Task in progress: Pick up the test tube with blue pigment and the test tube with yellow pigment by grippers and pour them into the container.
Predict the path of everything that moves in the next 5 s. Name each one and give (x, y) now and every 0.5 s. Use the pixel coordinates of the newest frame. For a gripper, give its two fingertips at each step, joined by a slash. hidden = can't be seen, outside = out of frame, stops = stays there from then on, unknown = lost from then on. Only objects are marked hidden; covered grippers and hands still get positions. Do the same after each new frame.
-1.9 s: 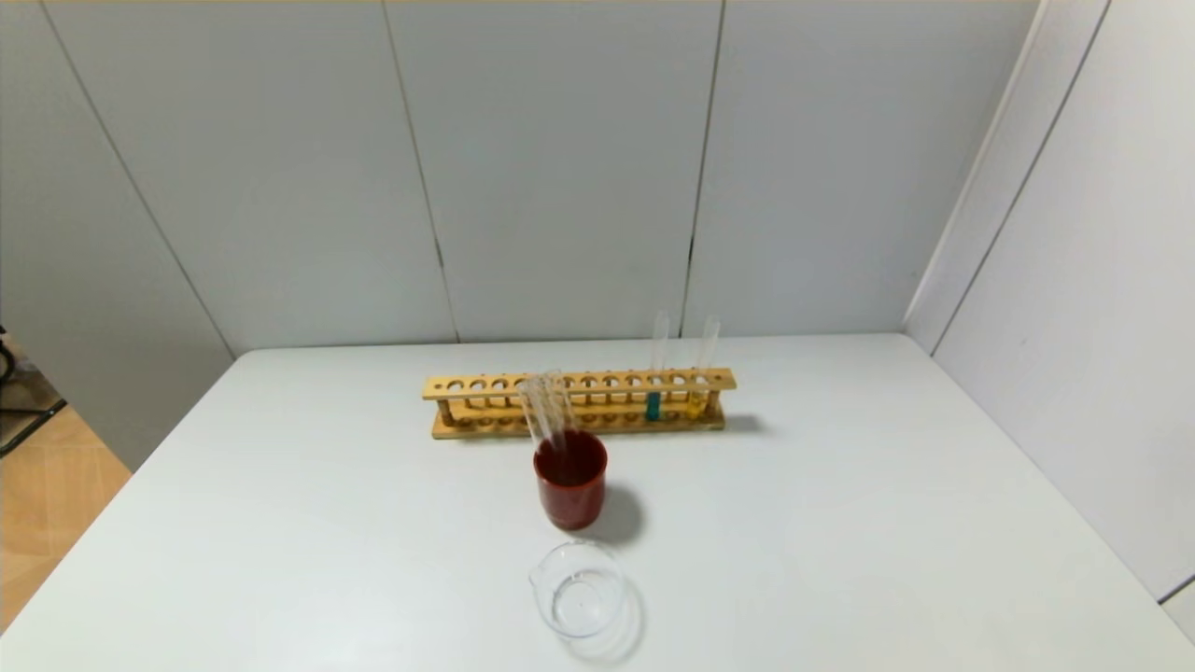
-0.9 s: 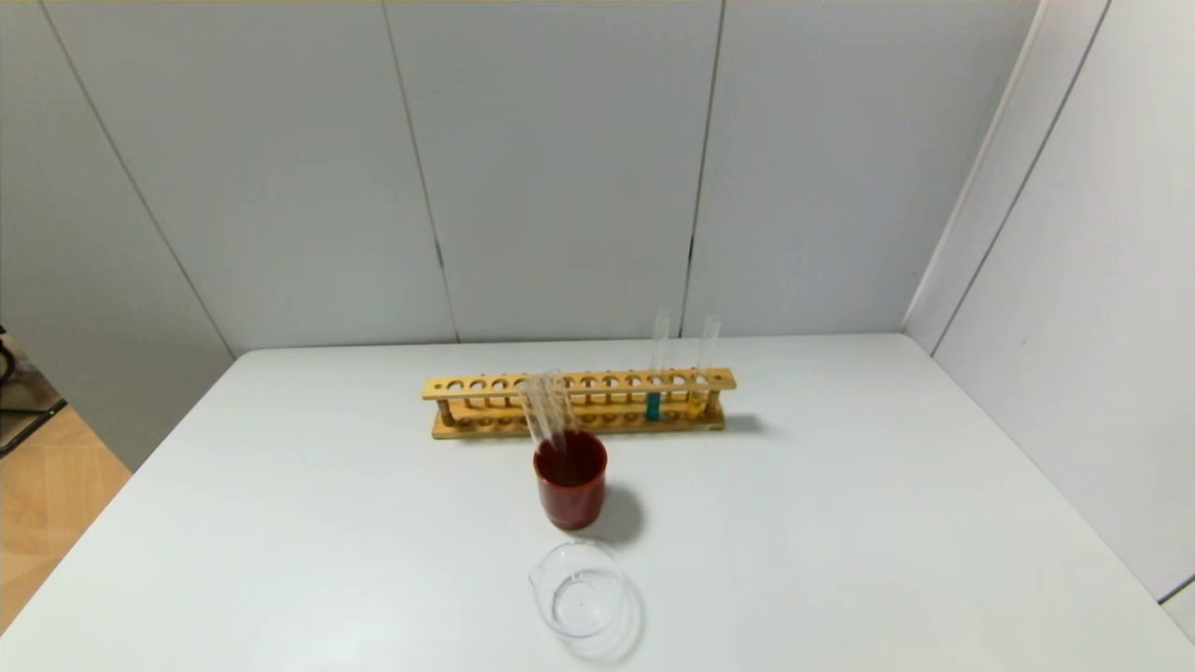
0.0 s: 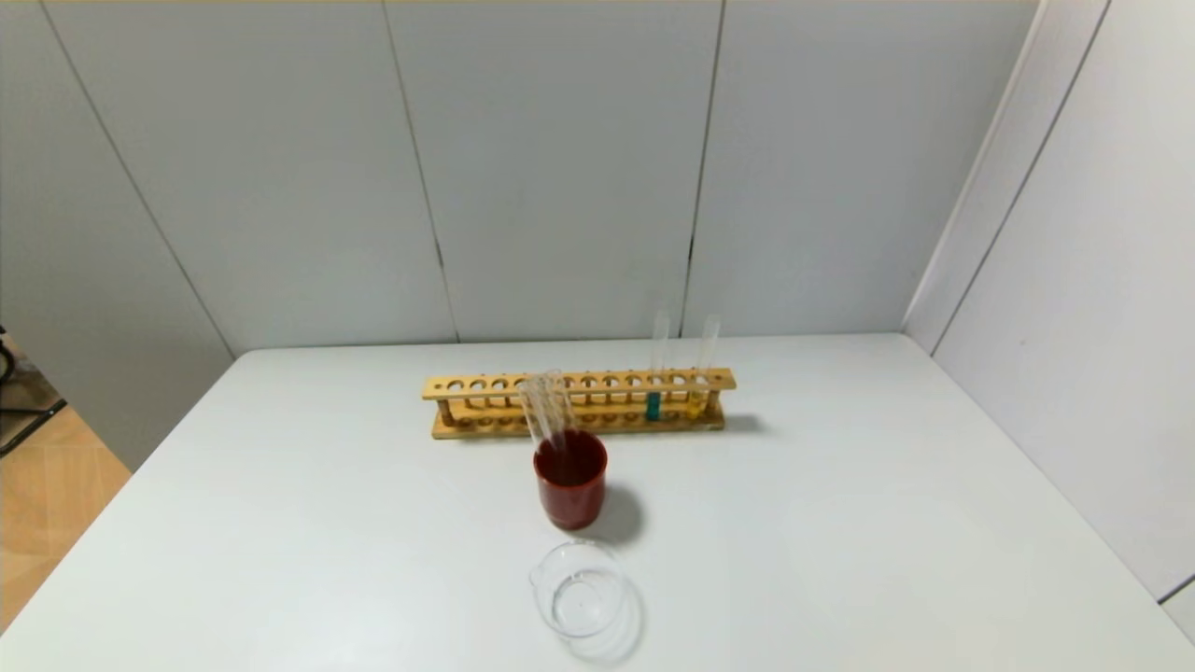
black robot gripper: outside (1073, 233)/(1170, 227) (842, 284)/(919, 278) (763, 355)/(830, 336) (707, 391)/(768, 366) (693, 375)/(750, 351) (687, 357)/(742, 336) (677, 362)/(732, 339) (668, 373)/(723, 347) (686, 362)/(709, 351) (691, 355)/(706, 345)

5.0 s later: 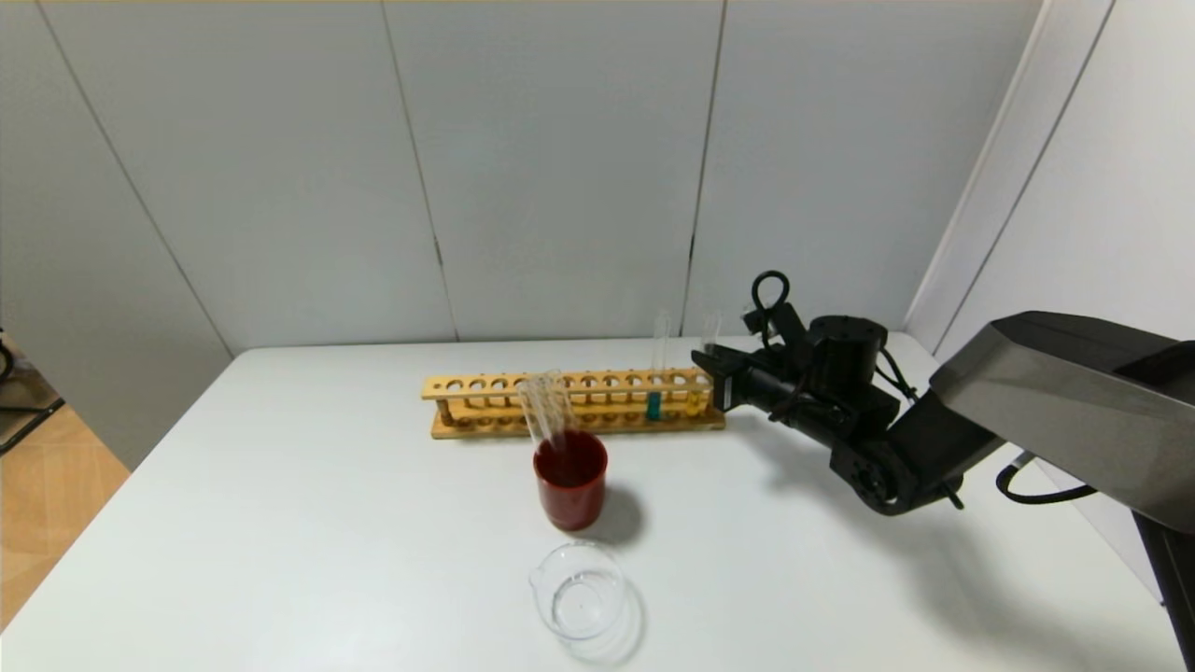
test tube with yellow pigment: (706, 362) (749, 318) (792, 274) (840, 239) (946, 322) (986, 388) (912, 434) (829, 479) (759, 499) (709, 514) (696, 519)
black robot gripper: (691, 355)/(706, 345) (732, 308)/(748, 298) (772, 262)/(791, 250) (817, 224)/(838, 211) (920, 311)/(948, 294) (959, 378)/(989, 359) (883, 427)/(911, 406) (798, 474)/(822, 449) (729, 497)/(748, 472) (682, 518)/(697, 493) (668, 525)/(680, 500)

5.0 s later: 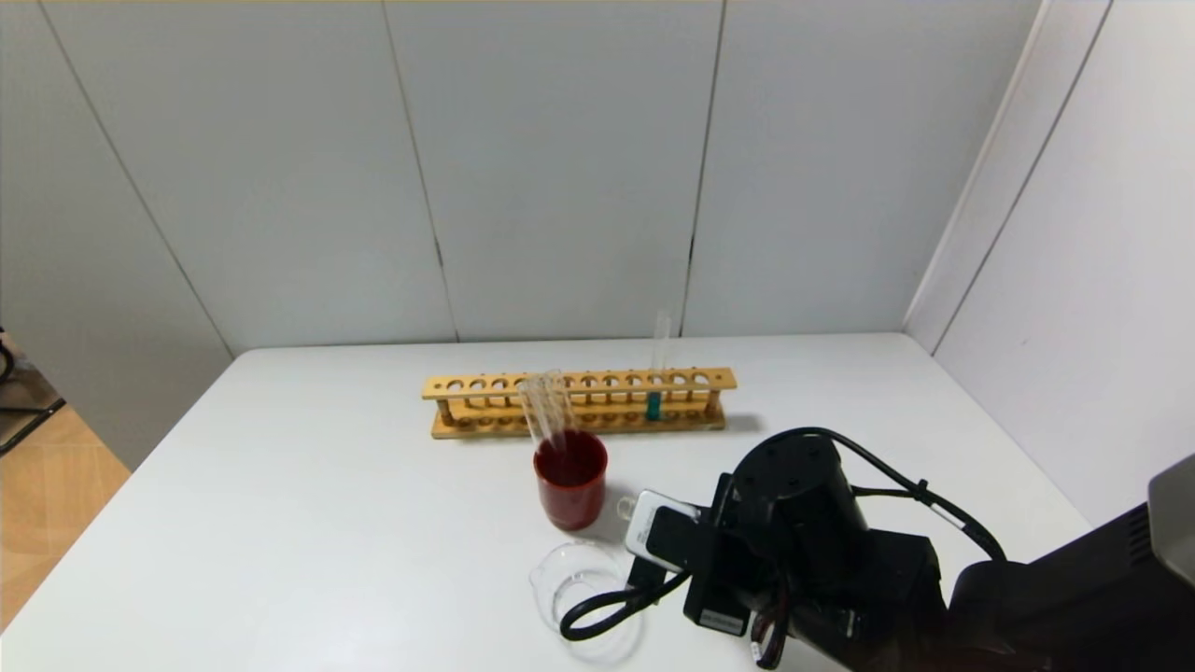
test tube with yellow pigment: (696, 519) (674, 526) (670, 519) (668, 513) (666, 513) (664, 510) (661, 508) (667, 497) (666, 485) (658, 480) (651, 480)
black robot gripper: (668, 525)/(680, 500) (646, 533)/(650, 516) (642, 533)/(642, 509) (642, 532)/(639, 505) (646, 532)/(640, 508) (644, 532)/(636, 510) (643, 532)/(633, 511) (650, 523)/(638, 504) (650, 513)/(636, 495) (643, 508)/(628, 490) (636, 508)/(621, 491)

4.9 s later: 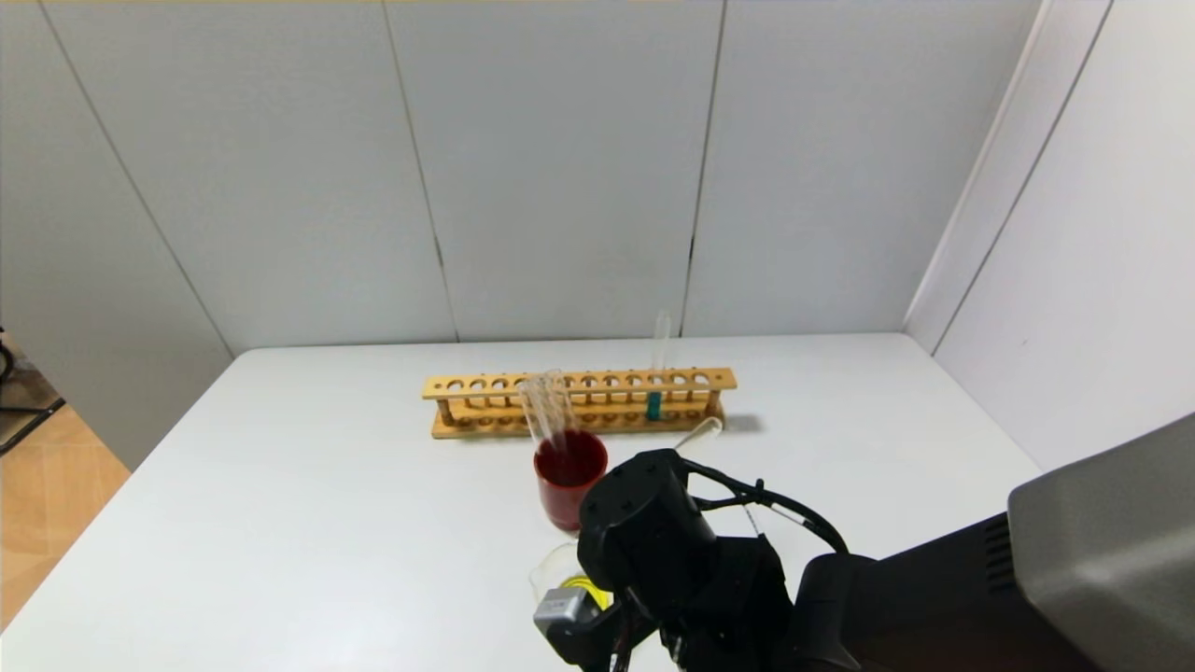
test tube with yellow pigment: (652, 480) (644, 482) (641, 484) (640, 485) (637, 486) (639, 489) (643, 494) (635, 508) (597, 483) (584, 433) (584, 416)
black robot gripper: (637, 508)/(622, 491) (629, 510)/(614, 493) (627, 512)/(612, 496) (625, 515)/(611, 498) (622, 516)/(607, 500) (624, 518)/(609, 501) (629, 521)/(614, 503) (613, 526)/(611, 501) (571, 477)/(588, 460) (558, 382)/(584, 376) (561, 371)/(586, 368)

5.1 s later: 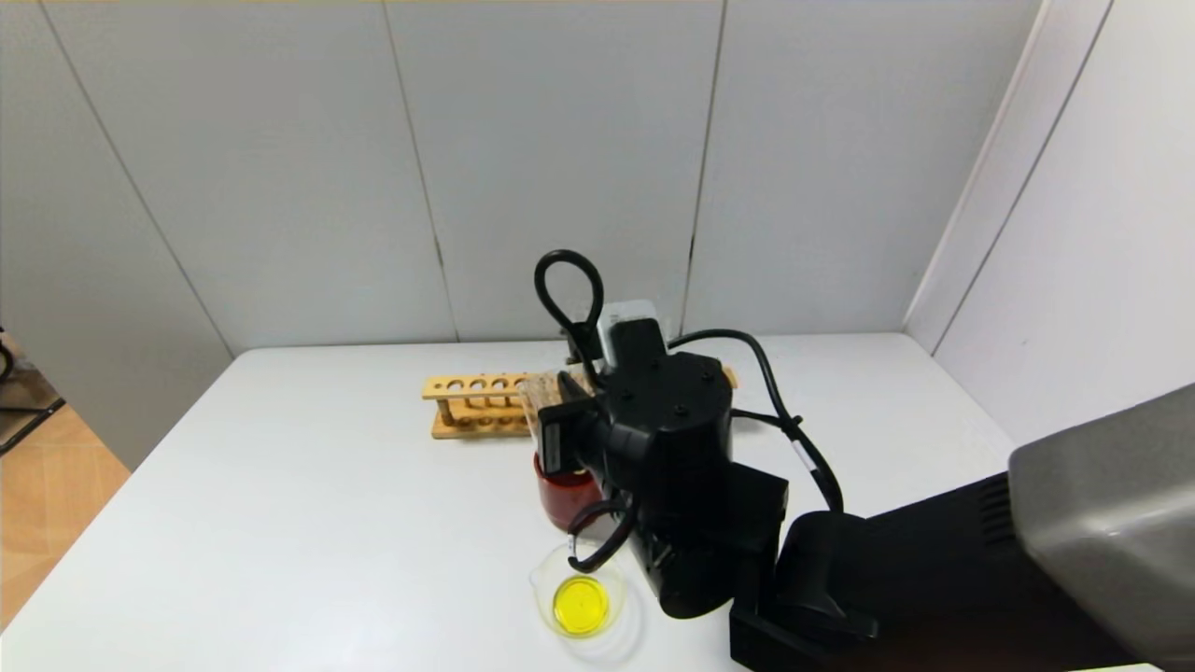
test tube with yellow pigment: (584, 414) (557, 427) (562, 404) (574, 412) (562, 430) (557, 438) stops
empty clear test tube: (551, 444) (551, 444) hidden hidden hidden hidden hidden (590, 461) stops
empty clear test tube: (558, 442) hidden hidden hidden hidden hidden hidden (588, 444) stops
black robot gripper: (562, 375)/(586, 371) (533, 390)/(557, 385) (540, 368)/(562, 364) (553, 373)/(575, 369) (531, 392)/(553, 386) (514, 401)/(553, 389) (492, 403)/(572, 380) (505, 369)/(602, 348) (574, 357)/(675, 339) (664, 364)/(770, 346) (696, 366)/(796, 349)

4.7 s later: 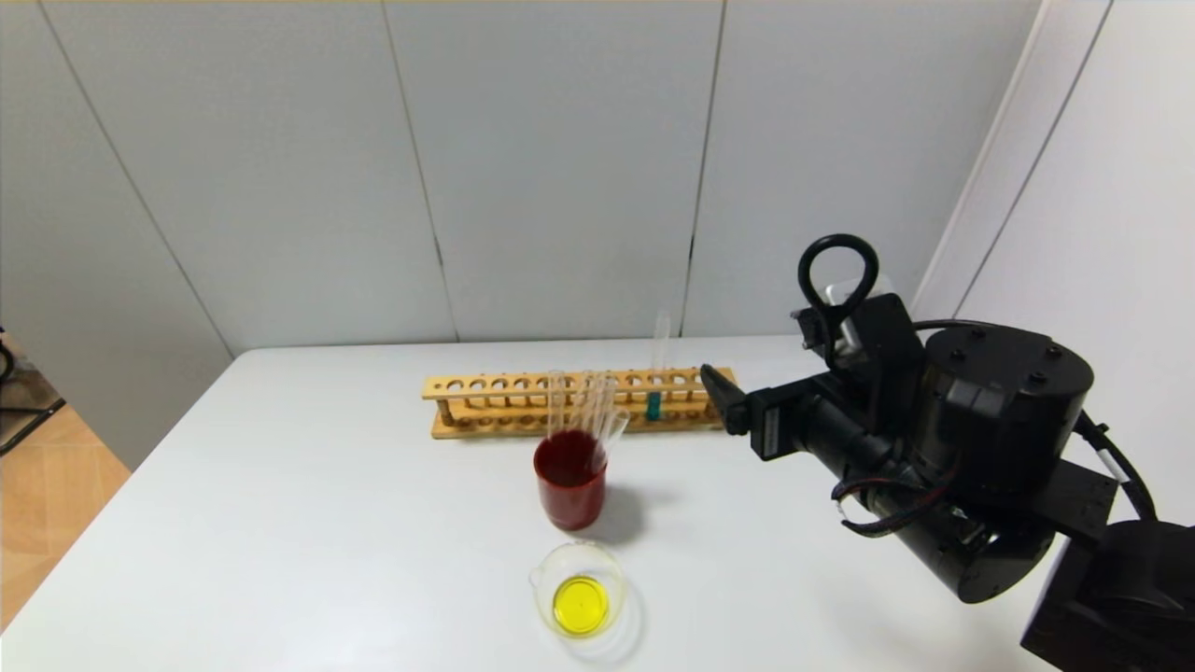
test tube with blue pigment: (657, 368) (657, 368) (657, 368) (657, 368) (657, 368) (657, 368) (657, 368) (657, 368) (659, 358) (664, 328) (685, 265)
black robot gripper: (706, 368)/(814, 349) (687, 365)/(780, 348) (668, 362)/(745, 347) (655, 354)/(726, 341) (638, 353)/(707, 340) (633, 358)/(698, 345) (639, 351)/(689, 342) (641, 345)/(670, 340) (645, 337)/(666, 333) (649, 309)/(669, 303) (670, 242)/(694, 235)

